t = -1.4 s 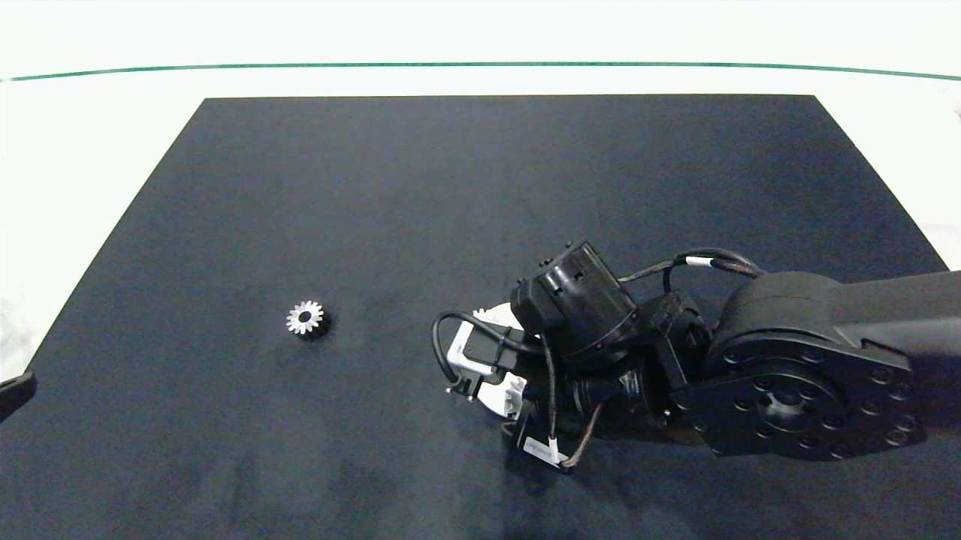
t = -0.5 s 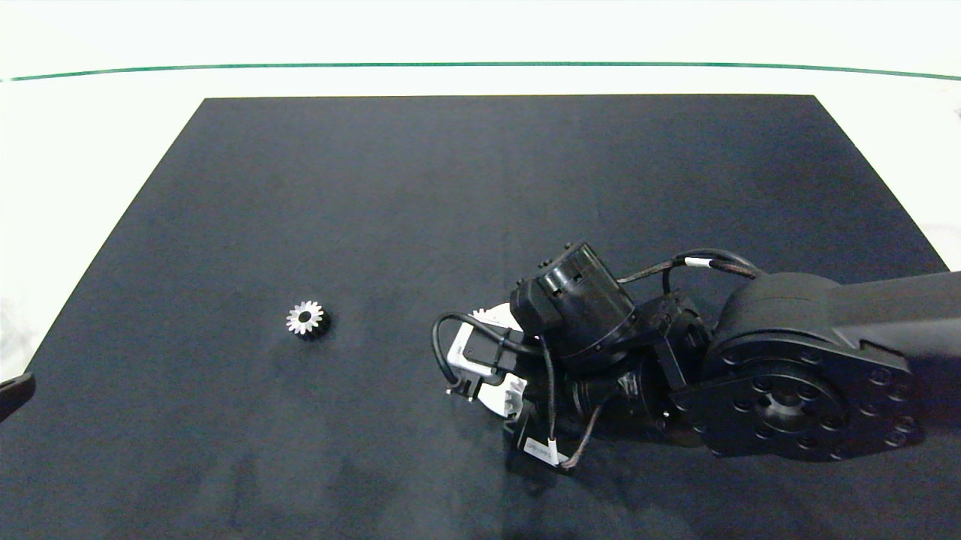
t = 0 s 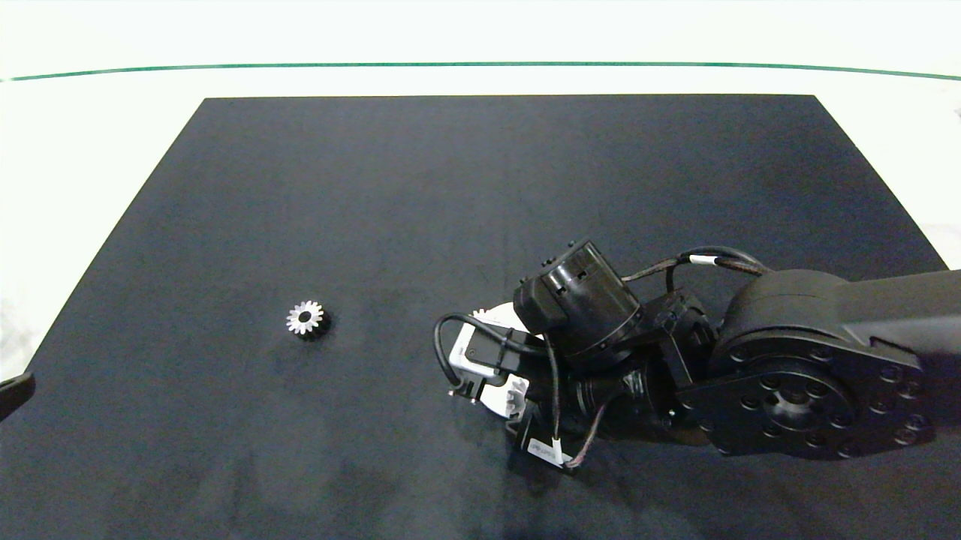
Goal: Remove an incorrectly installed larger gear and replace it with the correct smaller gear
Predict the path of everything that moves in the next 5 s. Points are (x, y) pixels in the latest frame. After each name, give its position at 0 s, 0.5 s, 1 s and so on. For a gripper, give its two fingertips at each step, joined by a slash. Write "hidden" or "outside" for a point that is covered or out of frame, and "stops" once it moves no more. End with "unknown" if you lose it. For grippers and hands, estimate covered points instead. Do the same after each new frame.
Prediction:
larger silver gear: (533, 393) (550, 389) (568, 386) (592, 383) (707, 389) (767, 362) (758, 368) stops
robot's left gripper: outside/(21, 388) outside/(21, 387) outside/(24, 388) outside/(32, 392) outside/(54, 406) outside/(61, 414) outside/(58, 413) outside/(58, 415) outside/(59, 417) outside/(58, 418) outside/(107, 436)
robot's right gripper: (517, 405)/(524, 384) (518, 402)/(524, 381) (521, 383)/(528, 362) (575, 387)/(583, 364) (697, 404)/(705, 382) (746, 359)/(759, 343) (746, 369)/(760, 357) (744, 357)/(759, 348) (715, 378)/(782, 339) (724, 369)/(793, 330) (763, 331)/(846, 290)

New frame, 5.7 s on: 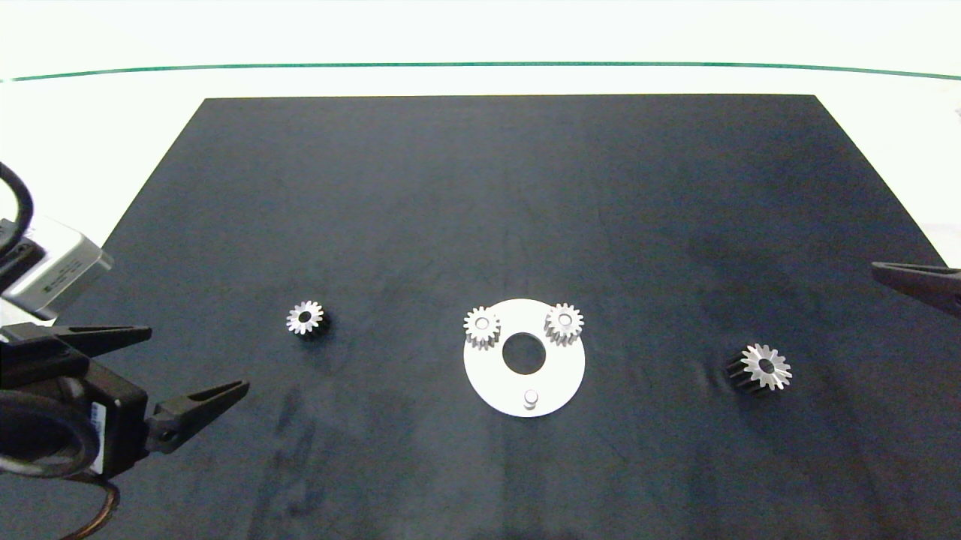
robot's left gripper: (154, 335)/(246, 385) (228, 316)/(309, 360) (255, 306)/(330, 342) (265, 305)/(336, 336) (273, 309)/(342, 339) (277, 306)/(345, 334) (282, 308)/(339, 332) (287, 311)/(334, 331) (293, 314)/(329, 329) (298, 316)/(325, 328) (304, 319)/(319, 325)
robot's right gripper: (882, 263)/outside (918, 253)/outside (924, 256)/outside (923, 258)/outside (921, 263)/outside stops

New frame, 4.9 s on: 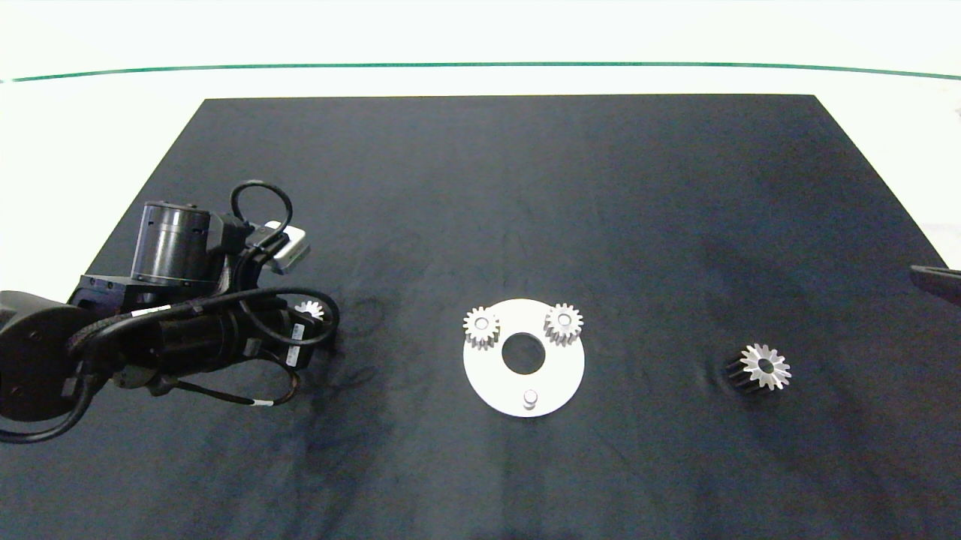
smaller silver gear: (309, 318) (309, 318) (301, 310) (302, 323) (321, 364) (370, 390) (446, 401) (521, 401) (548, 399) hidden hidden
robot's left gripper: (303, 319)/(320, 326) (307, 323)/(315, 326) (302, 314)/(310, 318) (296, 318)/(305, 323) (315, 354)/(324, 364) (369, 394)/(377, 406) (445, 398)/(453, 410) (528, 396)/(537, 408) (556, 394)/(565, 405) stops
robot's right gripper: (922, 267)/outside (922, 267)/outside (922, 267)/outside (918, 276)/outside (918, 281)/outside outside outside outside outside outside outside

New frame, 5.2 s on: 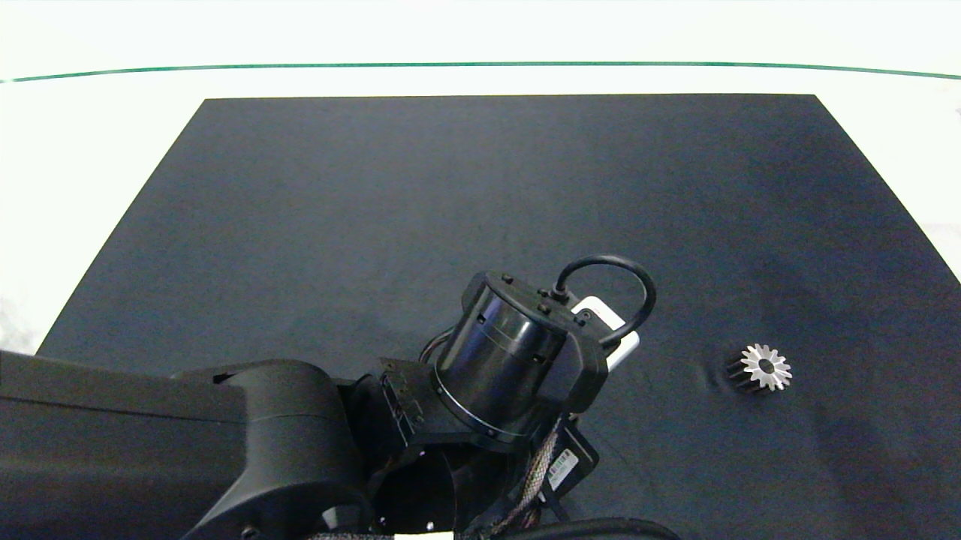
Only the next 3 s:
robot's left gripper: (556, 395)/(564, 405) (541, 390)/(549, 399) (534, 397)/(542, 406) (541, 399)/(549, 408) (530, 389)/(537, 398) (504, 359)/(567, 436) (499, 355)/(565, 433)

